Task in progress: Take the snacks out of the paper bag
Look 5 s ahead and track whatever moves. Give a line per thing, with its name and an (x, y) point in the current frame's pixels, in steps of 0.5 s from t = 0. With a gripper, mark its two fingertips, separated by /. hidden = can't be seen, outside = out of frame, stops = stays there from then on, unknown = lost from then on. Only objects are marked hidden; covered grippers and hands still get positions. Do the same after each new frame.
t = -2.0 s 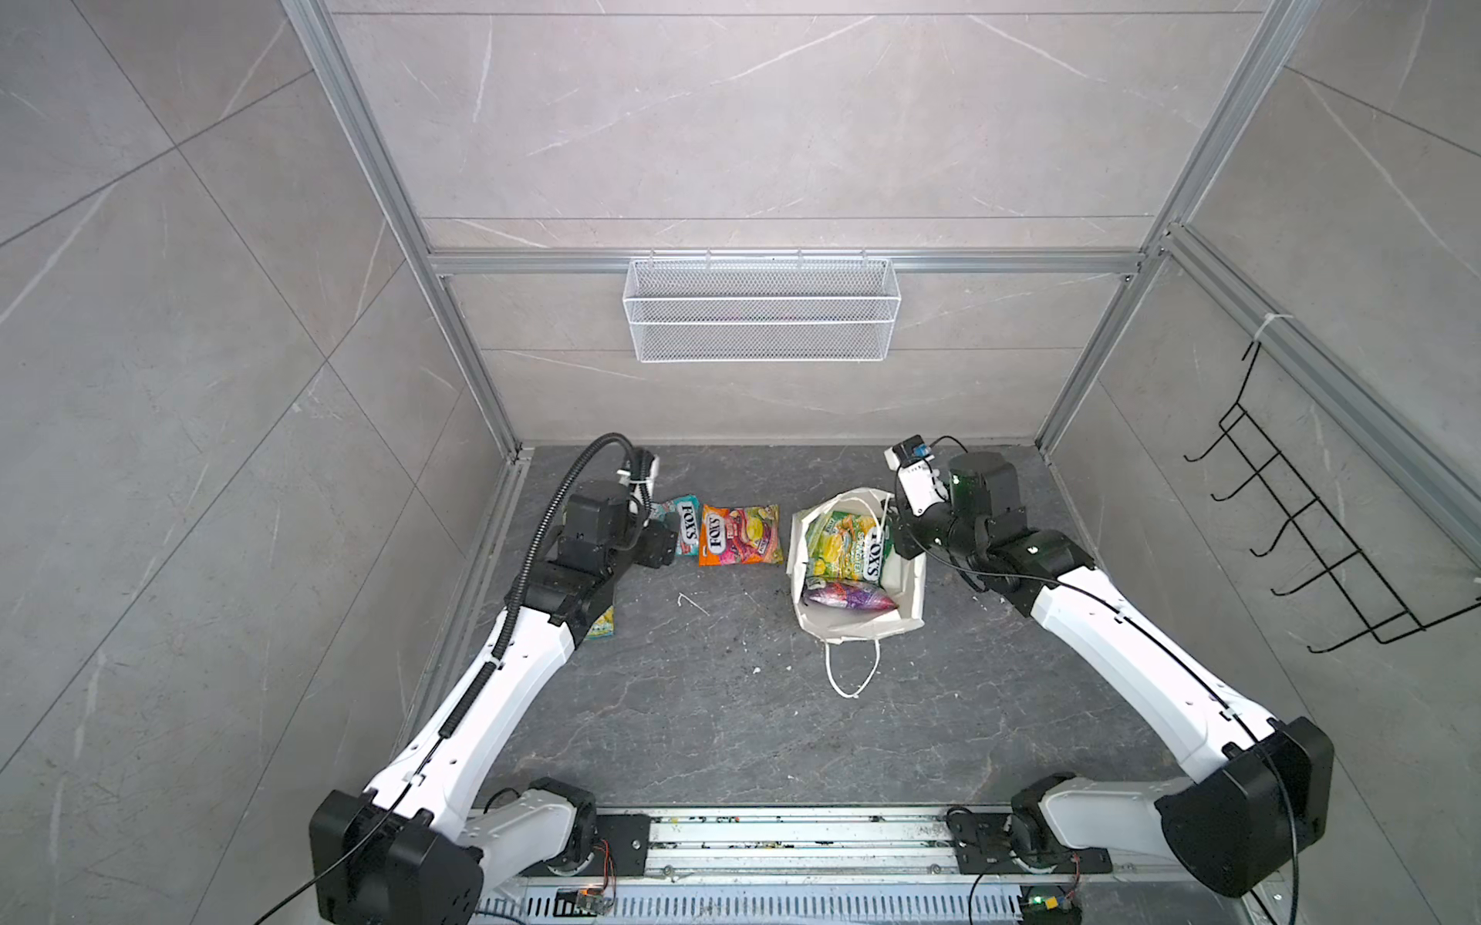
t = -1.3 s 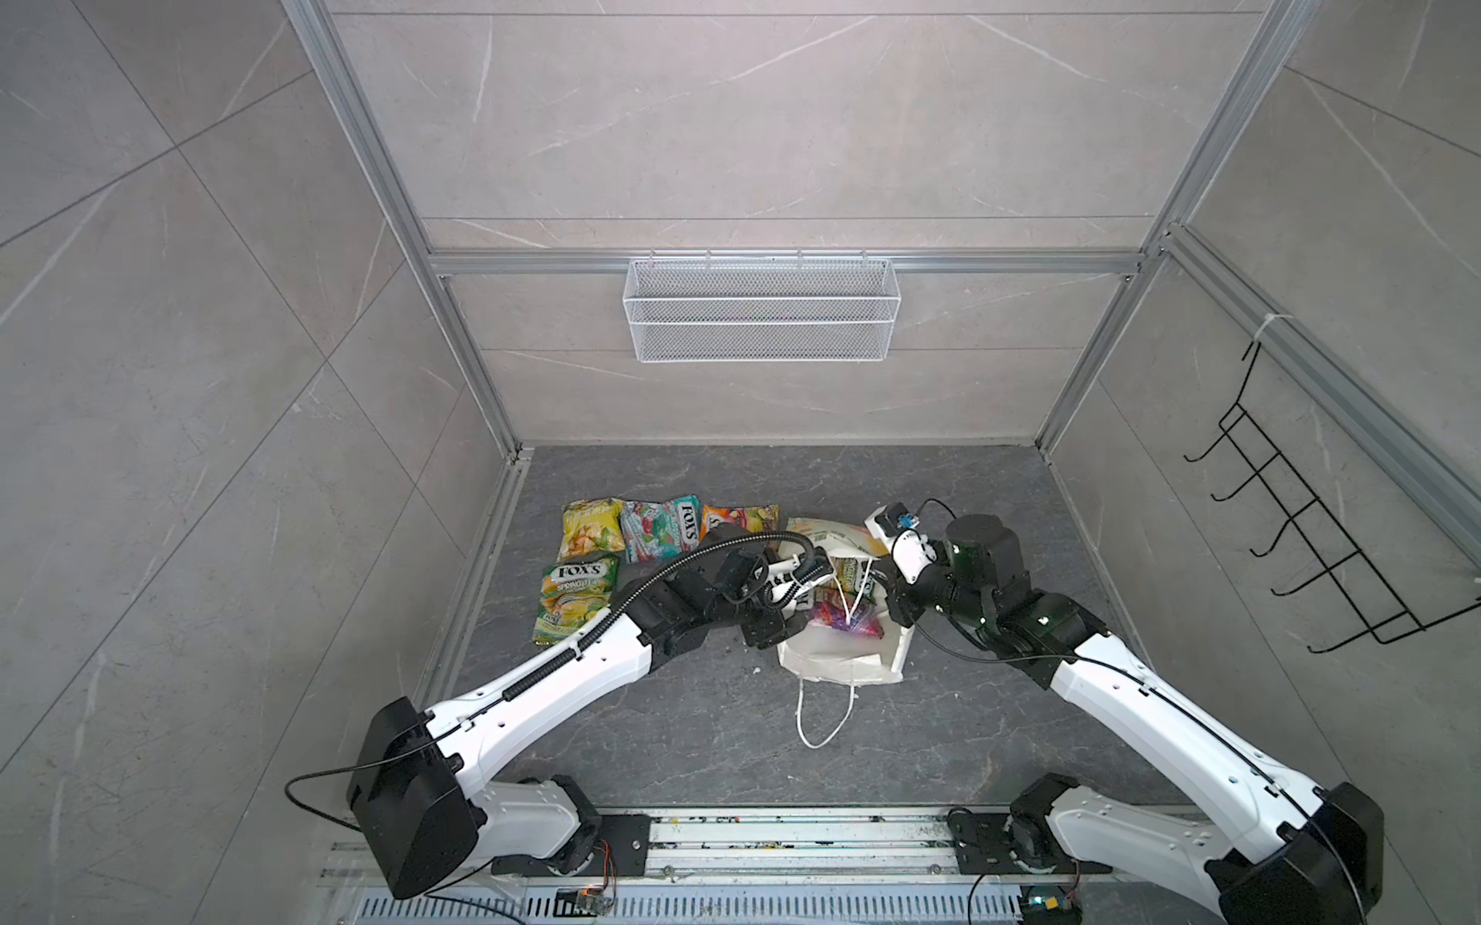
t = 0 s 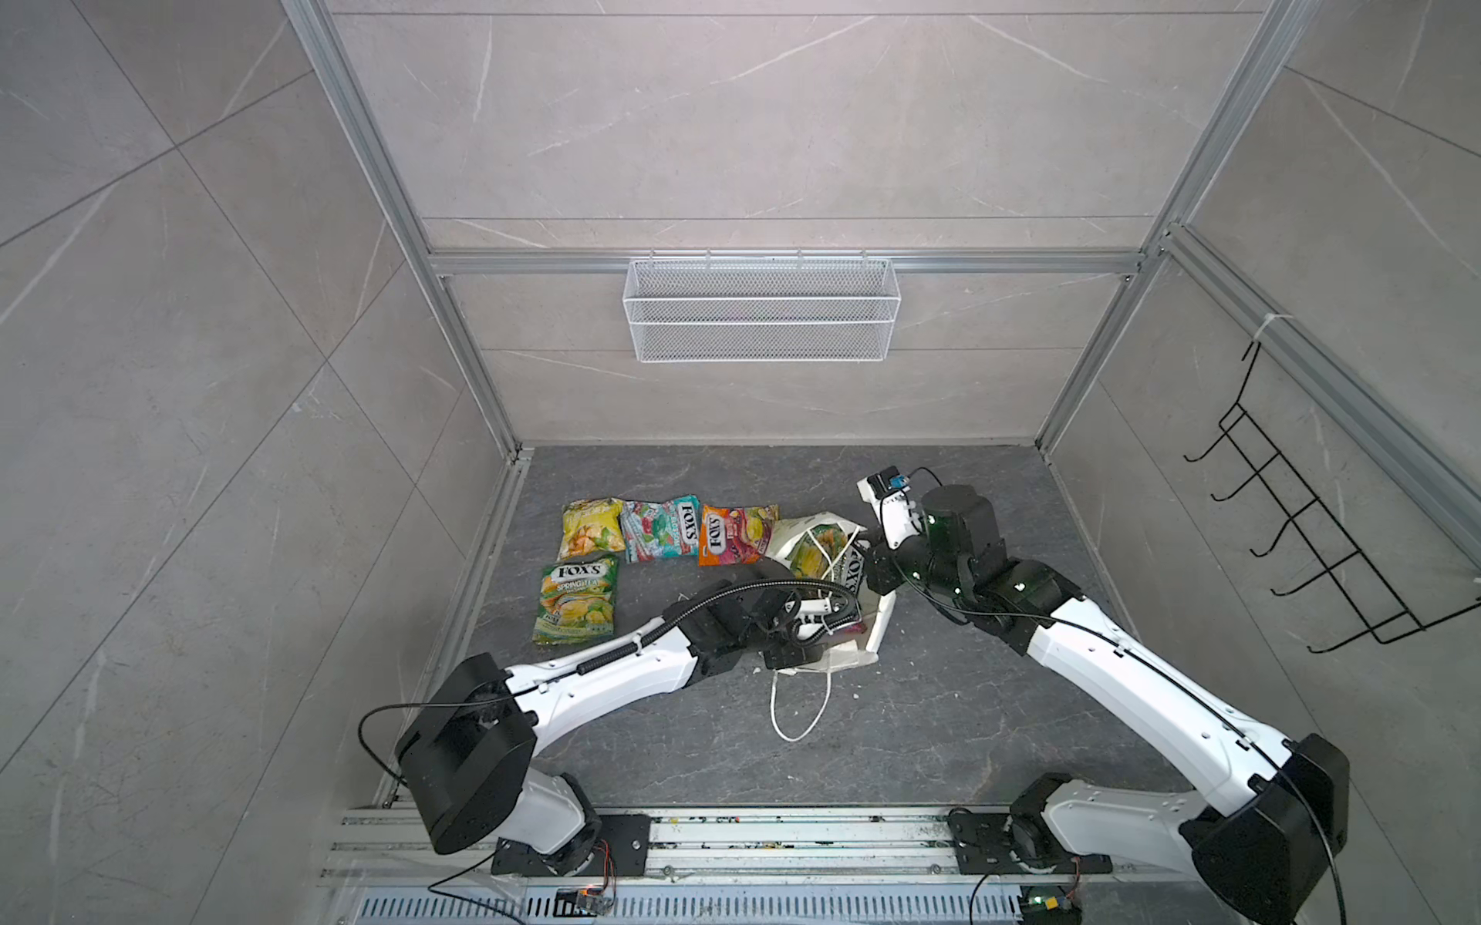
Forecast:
purple candy packet: (838, 622) hidden hidden hidden hidden hidden hidden (868, 597) (851, 577) (789, 547) (704, 550)
robot's left gripper: (814, 604)/(823, 644) (823, 608)/(828, 647) (825, 613)/(827, 627) (825, 613)/(826, 617) (825, 607)/(825, 608) (828, 606)/(829, 607) (841, 607)/(842, 608) (846, 591)/(846, 592) (840, 571)/(841, 572) (761, 544)/(762, 545) (676, 539)/(677, 539)
robot's right gripper: (850, 538)/(852, 537) (853, 537)/(854, 536) (855, 538)/(856, 538) (855, 537)/(856, 536) (855, 533)/(856, 532) (861, 527)/(862, 526) (863, 525)/(864, 524) (869, 522)/(870, 521) (873, 518)/(875, 518) stops

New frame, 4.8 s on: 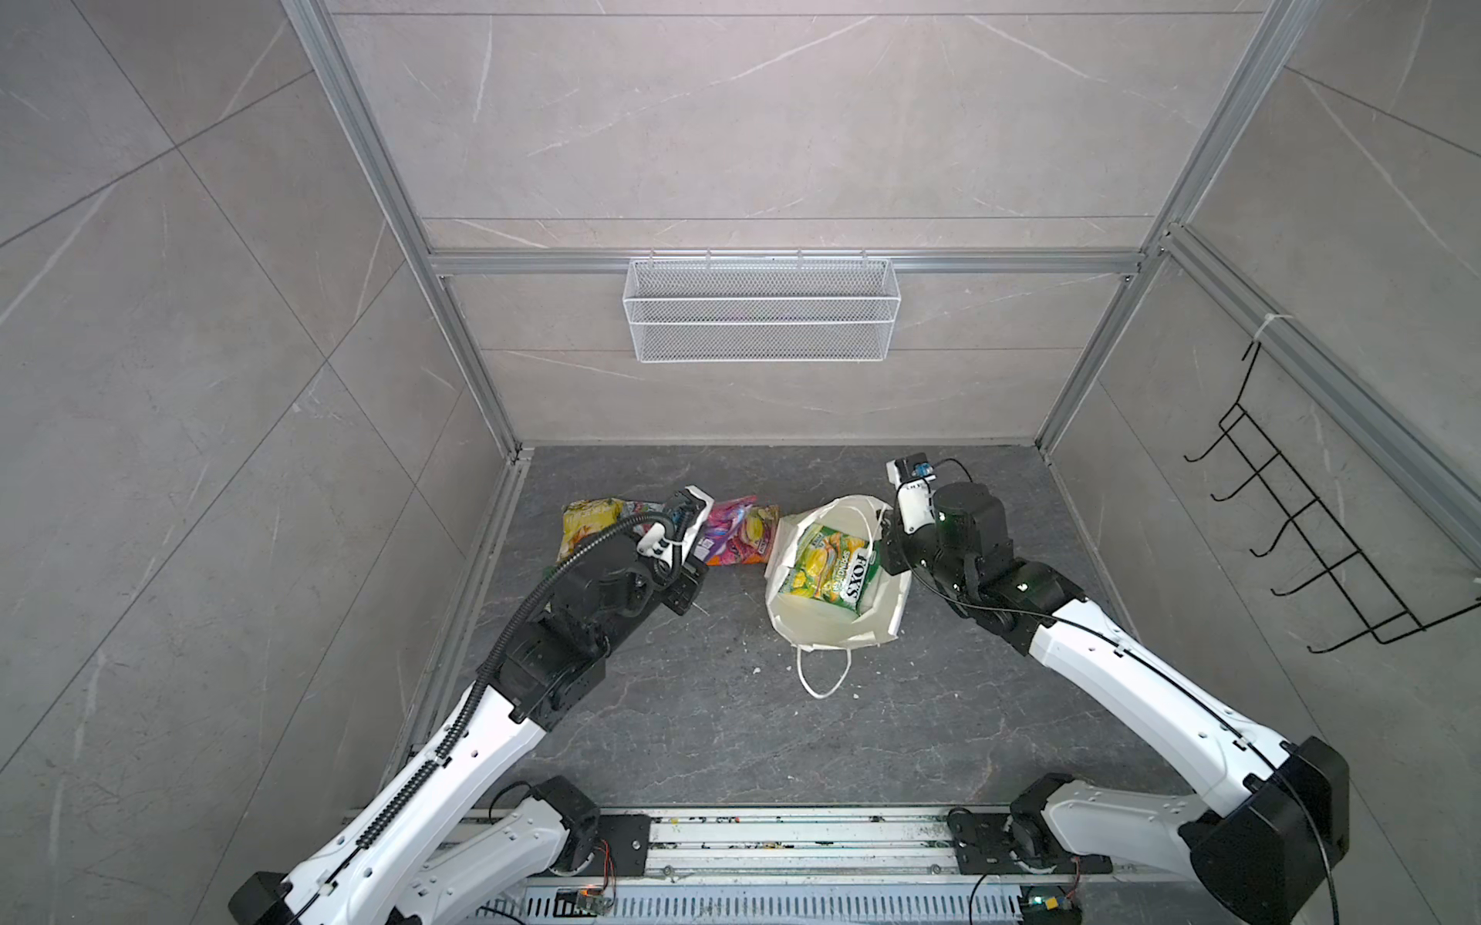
purple candy packet: (724, 527) (680, 576) (650, 612) (646, 620) (640, 619) (639, 615) (647, 617) stops
robot's left gripper: (702, 528)/(703, 528) (665, 555)/(666, 555) (656, 570)/(657, 570) (654, 583)/(655, 584) (653, 577)/(654, 577) (651, 575)/(652, 576) (648, 568)/(670, 576) (627, 576)/(676, 579) (640, 606)/(683, 608) (651, 586)/(689, 594) (716, 524)/(756, 549)

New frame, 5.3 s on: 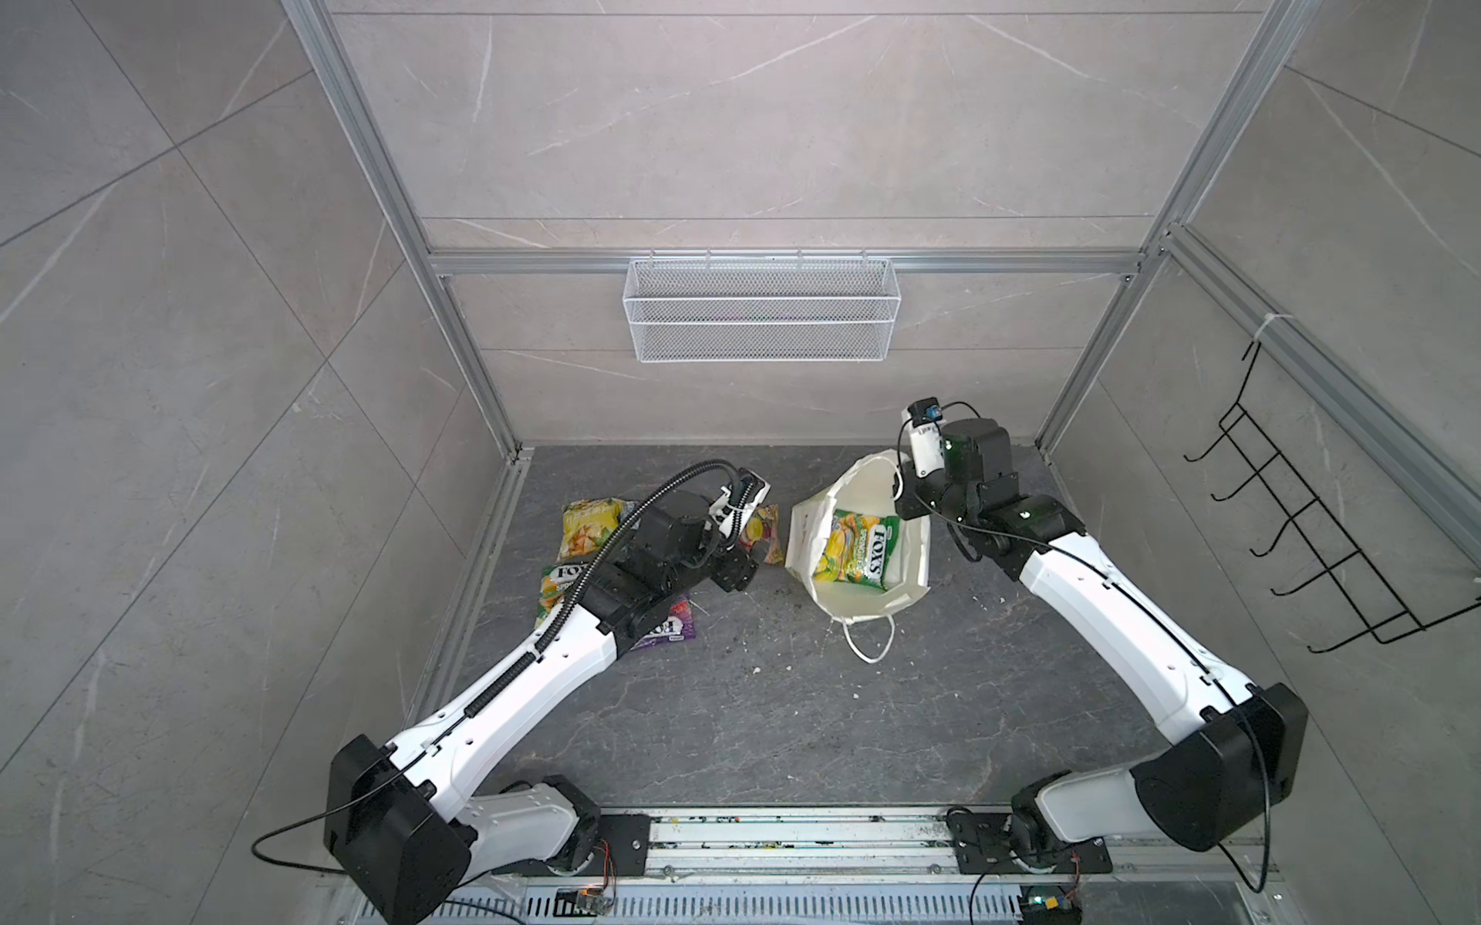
white paper bag: (861, 539) (861, 550) (865, 550) (854, 567) (858, 574) (857, 574) (854, 572) (860, 566) (853, 565) stops
robot's left gripper: (732, 510)/(770, 541) (748, 528)/(778, 555) (772, 559)/(796, 587) (805, 542)/(826, 574) (836, 549)/(855, 578) (856, 565)/(865, 578) (851, 573)/(858, 583) (842, 580)/(848, 588) (848, 564)/(860, 576) (826, 543)/(856, 564) (829, 546)/(872, 573)
robot's right gripper: (900, 469)/(901, 468) (884, 515)/(885, 515) (871, 536)/(872, 535) (878, 518)/(880, 518) (882, 511)/(883, 511) (887, 510)/(888, 509) (893, 508)/(895, 508) (900, 503)/(901, 503) (882, 507)/(883, 507) stops

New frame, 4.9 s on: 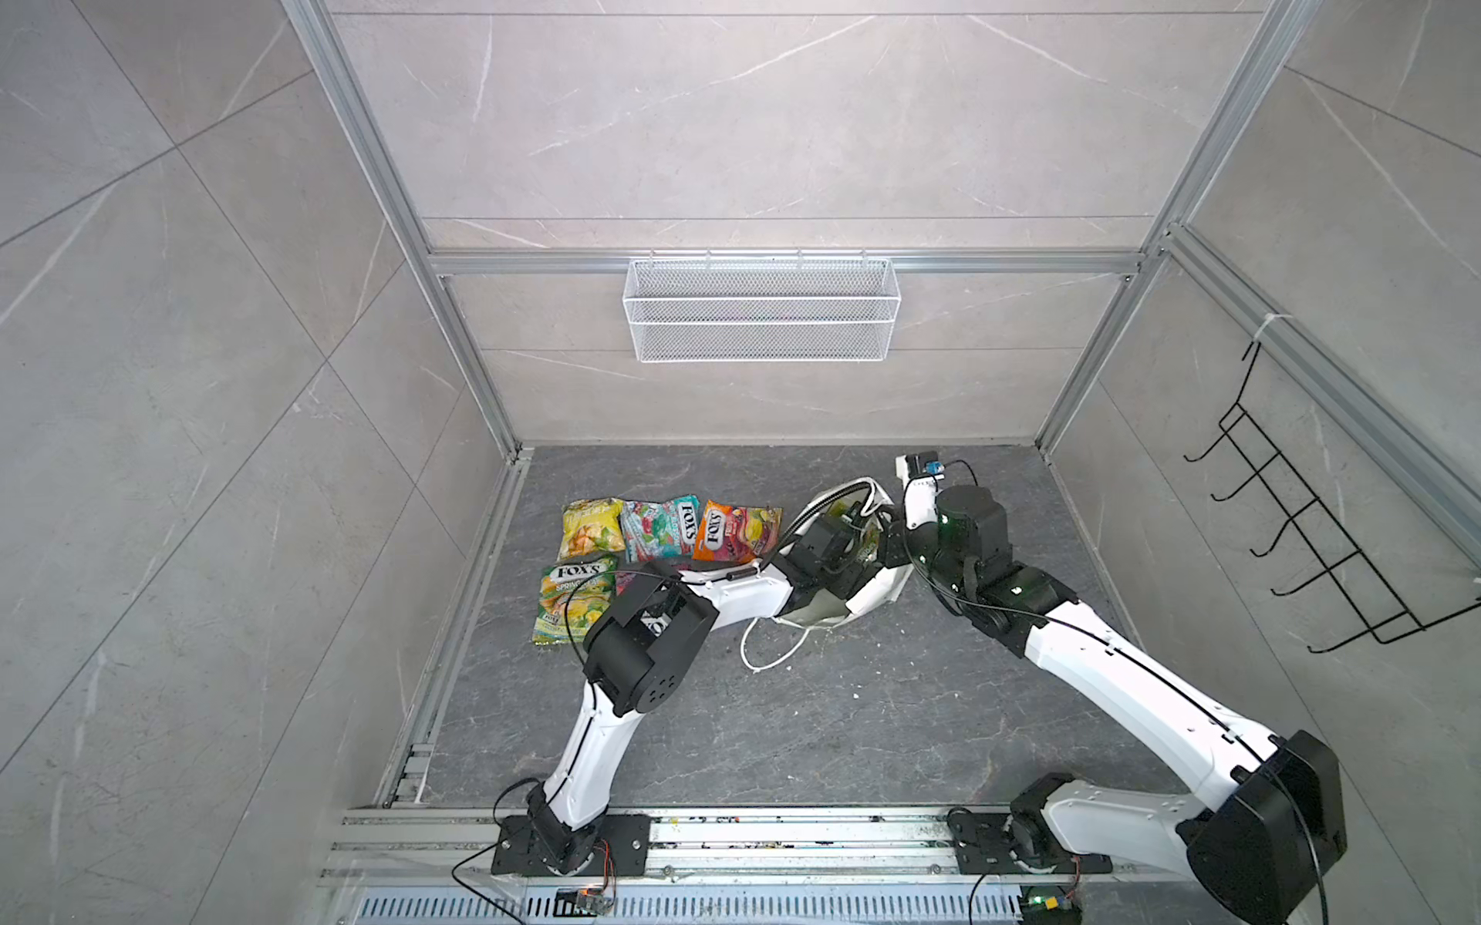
white paper bag: (845, 557) (847, 557) (845, 557) (846, 555) (849, 552) (853, 546) (852, 542) (852, 541) (854, 545) (861, 536) (871, 530)
robot's left gripper: (826, 543)/(869, 572) (859, 558)/(868, 563) (852, 566)/(853, 567) (847, 545)/(848, 546) (840, 533)/(868, 551) (844, 536)/(887, 564) (868, 549)/(874, 552) (854, 558)/(856, 559) (854, 531)/(855, 532) (845, 530)/(846, 530) (840, 524)/(841, 524)
robot's right gripper: (876, 508)/(877, 508) (878, 511)/(879, 511) (879, 511)/(880, 510) (892, 508)/(893, 507) (887, 509)/(888, 508) (879, 506)/(880, 506) (879, 511)/(881, 510) (877, 510)/(878, 509) (885, 508)/(886, 507) (891, 500)/(893, 499) (905, 488)/(906, 488)

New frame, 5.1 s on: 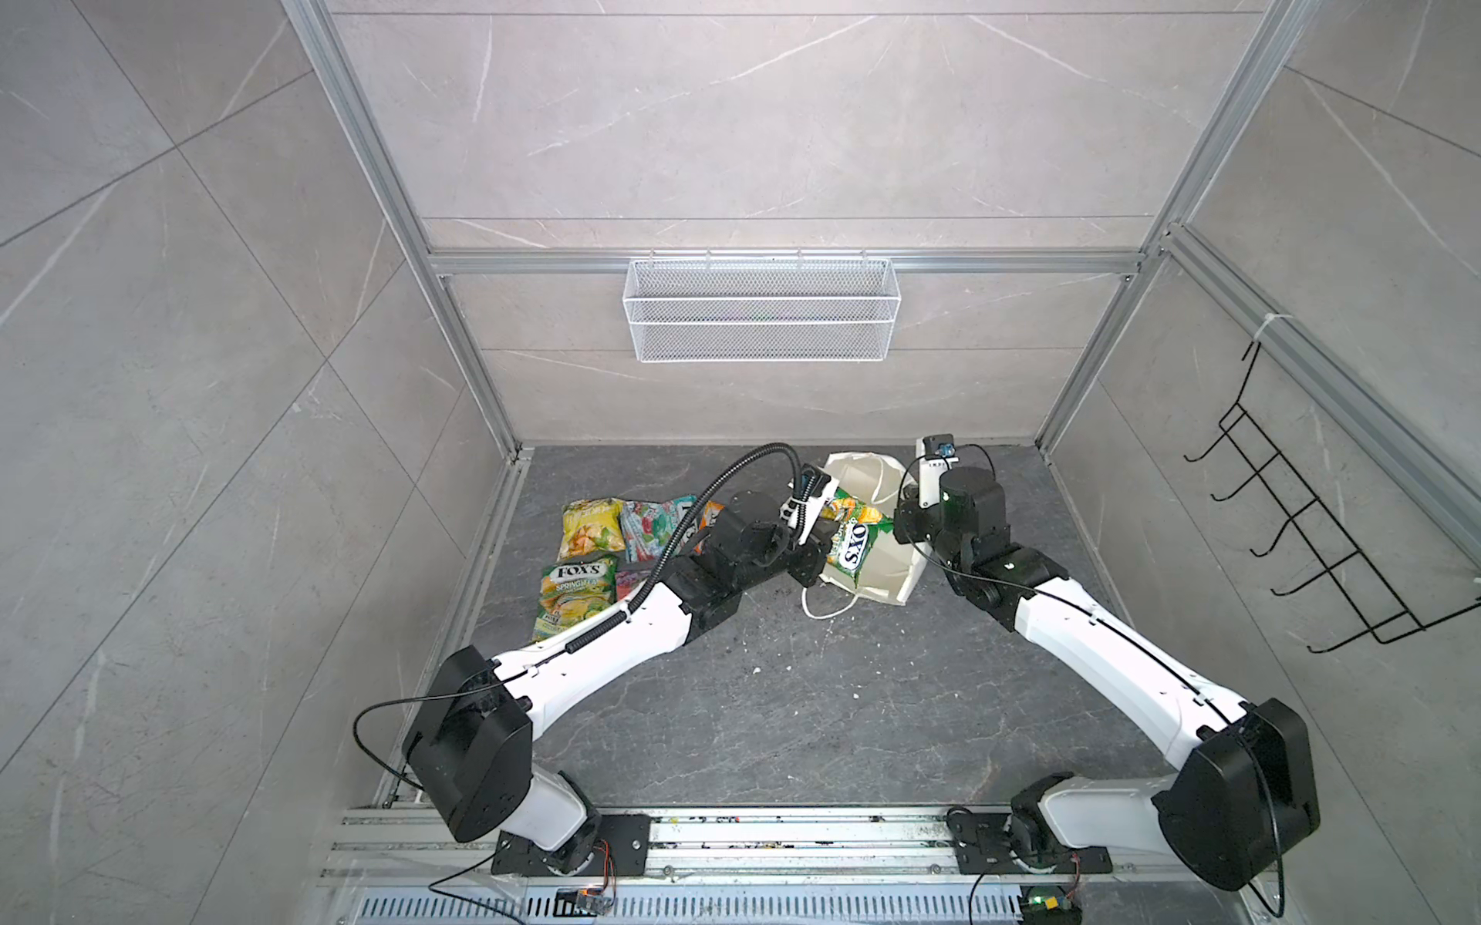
white paper bag: (872, 530) (875, 530) (873, 527) (869, 525) (865, 519) (862, 496) (857, 496) (864, 507) stops
green and yellow candy packet: (849, 530) (831, 516) (795, 526) (758, 547) (739, 566) (731, 593) stops
robot's left gripper: (838, 526)/(838, 527) (816, 514)/(816, 514) (765, 521)/(765, 521) (729, 537)/(730, 537) (732, 564)/(733, 564) (731, 581)/(732, 581) (733, 588)/(733, 588) (732, 590)/(733, 590) (723, 592)/(739, 588) (738, 561)/(742, 561) (743, 585)/(745, 585)
robot's right gripper: (906, 488)/(908, 488) (909, 488)/(910, 488) (909, 486)/(910, 486) (907, 488)/(908, 488) (904, 487)/(906, 487) (899, 451)/(900, 451) (902, 459)/(903, 459) (894, 463)/(915, 469) (918, 433)/(957, 442) (944, 454)/(980, 459) (945, 459)/(982, 464)

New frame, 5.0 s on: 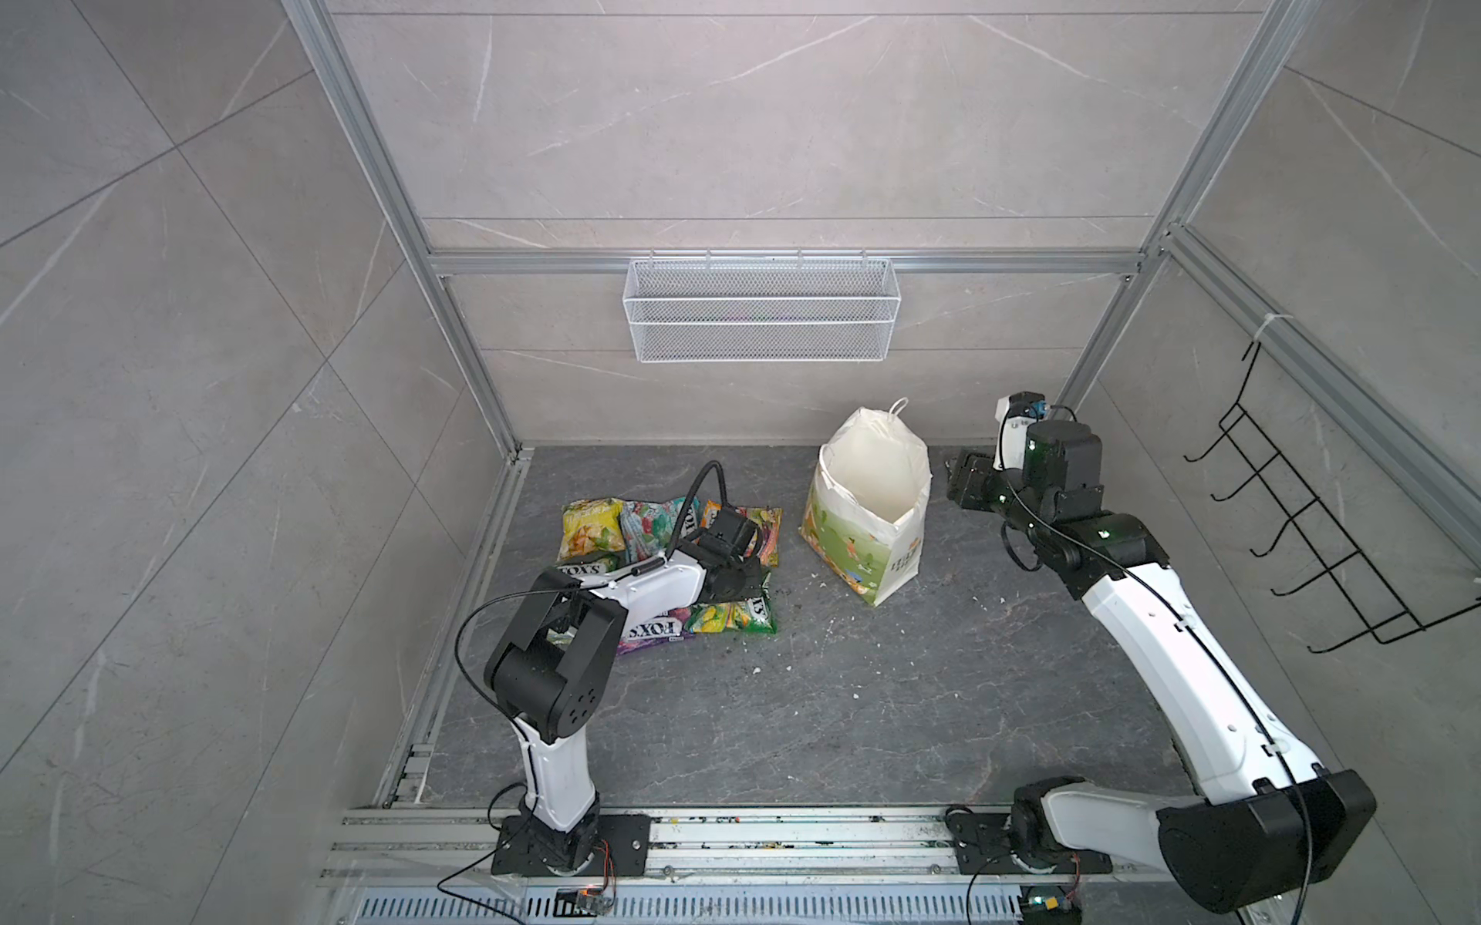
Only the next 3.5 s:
robot's left gripper: (743, 585)/(745, 585) (742, 575)/(743, 575) (740, 589)/(741, 589) (726, 557)/(740, 557) (562, 566)/(622, 555) (534, 608)/(591, 592) (551, 584)/(608, 574) (569, 586)/(625, 586)
robot's right gripper: (945, 459)/(982, 464) (952, 456)/(991, 459) (951, 455)/(990, 458) (950, 481)/(992, 482) (951, 554)/(1001, 557) (943, 579)/(991, 582) (937, 568)/(985, 567) (934, 573)/(982, 572)

